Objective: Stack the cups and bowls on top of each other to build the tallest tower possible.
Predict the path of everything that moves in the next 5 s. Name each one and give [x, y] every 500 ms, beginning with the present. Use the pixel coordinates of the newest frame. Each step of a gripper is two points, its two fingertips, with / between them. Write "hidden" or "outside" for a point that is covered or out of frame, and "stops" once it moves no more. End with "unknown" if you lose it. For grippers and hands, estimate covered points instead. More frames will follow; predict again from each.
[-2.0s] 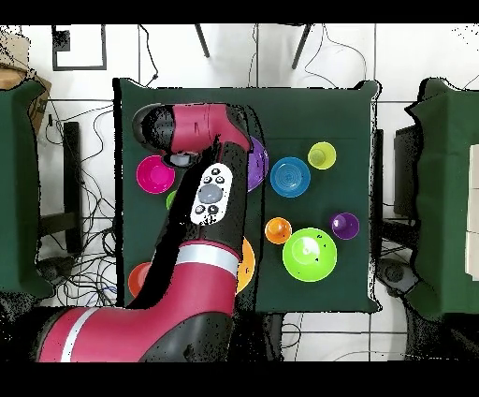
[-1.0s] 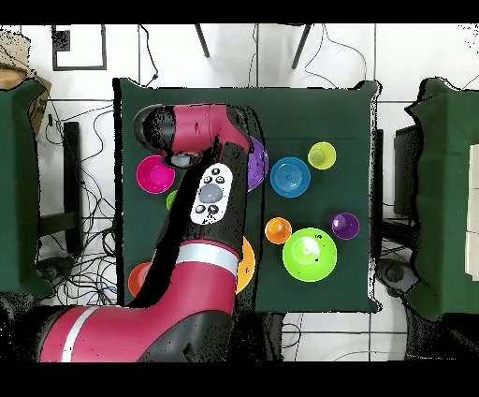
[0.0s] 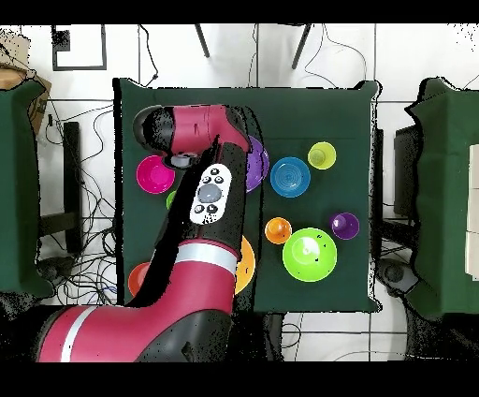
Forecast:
gripper: [206, 152]/[221, 154] [206, 153]/[221, 155] [207, 154]/[221, 156] [207, 155]/[221, 157] [208, 154]/[222, 156] [208, 154]/[223, 155] [210, 157]/[224, 159] [211, 160]/[224, 162] [211, 162]/[224, 164] [205, 166]/[218, 168] [196, 172]/[210, 173]

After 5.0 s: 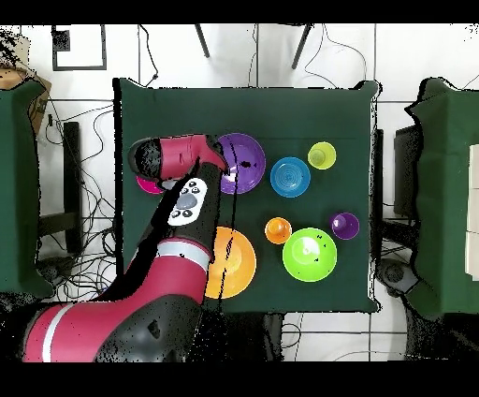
gripper: [196, 172]/[210, 173] [197, 172]/[210, 174] [198, 170]/[211, 172] [198, 170]/[211, 172] [198, 169]/[211, 171] [201, 167]/[214, 169] [202, 167]/[215, 169] [202, 167]/[215, 169] [202, 167]/[215, 169] [202, 167]/[215, 170] [209, 167]/[209, 167]

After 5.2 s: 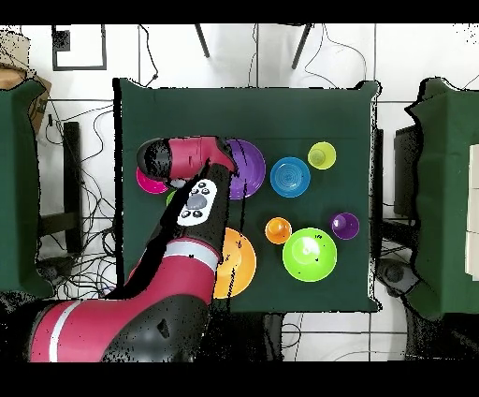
gripper: [209, 166]/[209, 166] [209, 166]/[209, 166] [209, 166]/[209, 166] [209, 166]/[209, 166] [209, 165]/[209, 165] [203, 164]/[216, 166] [202, 163]/[215, 166] [202, 164]/[216, 166] [203, 165]/[216, 167] [203, 166]/[216, 168] [205, 171]/[217, 173]

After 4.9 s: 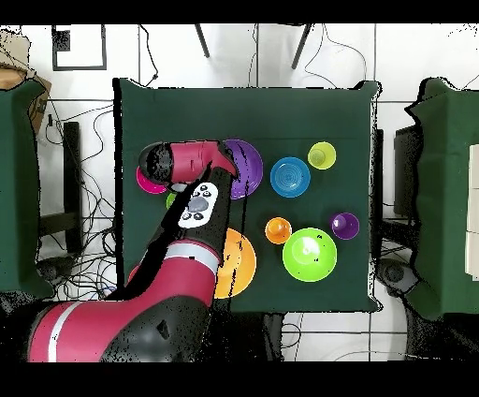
gripper: [204, 170]/[217, 173] [206, 172]/[218, 174] [208, 172]/[216, 173] [213, 168]/[214, 168] [213, 166]/[213, 166] [213, 166]/[213, 166] [213, 167]/[213, 167] [215, 164]/[215, 164] [216, 164]/[216, 164] [215, 165]/[215, 165] [209, 170]/[209, 170]

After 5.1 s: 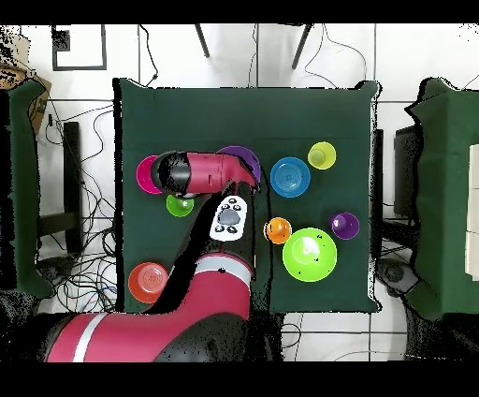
large purple bowl: [231, 176] [228, 178] [228, 179] [227, 179] [227, 180] [225, 182] [223, 188] [224, 193] [231, 193] [240, 193] [245, 196]
gripper: [210, 170]/[210, 170] [205, 173]/[205, 173] [205, 172]/[205, 172] [206, 173]/[206, 173] [205, 174]/[205, 174] [204, 175]/[204, 175] [202, 179]/[202, 179] [200, 188]/[200, 188] [207, 190]/[207, 190] [216, 189]/[216, 189] [221, 192]/[221, 192]

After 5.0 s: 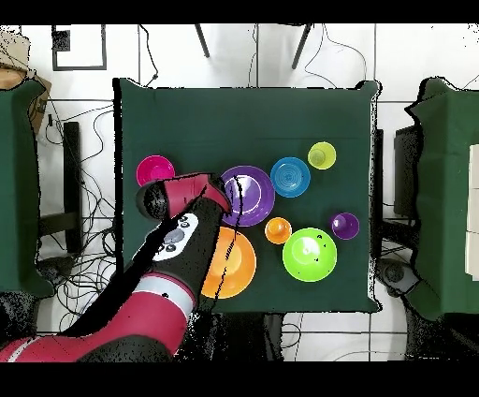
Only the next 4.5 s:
gripper: [223, 193]/[223, 193] [227, 198]/[227, 198] [227, 199]/[227, 199] [221, 199]/[233, 200] [222, 198]/[234, 199] [219, 192]/[232, 194] [217, 183]/[230, 186] [203, 179]/[217, 182] [198, 179]/[212, 183] [197, 177]/[211, 181]

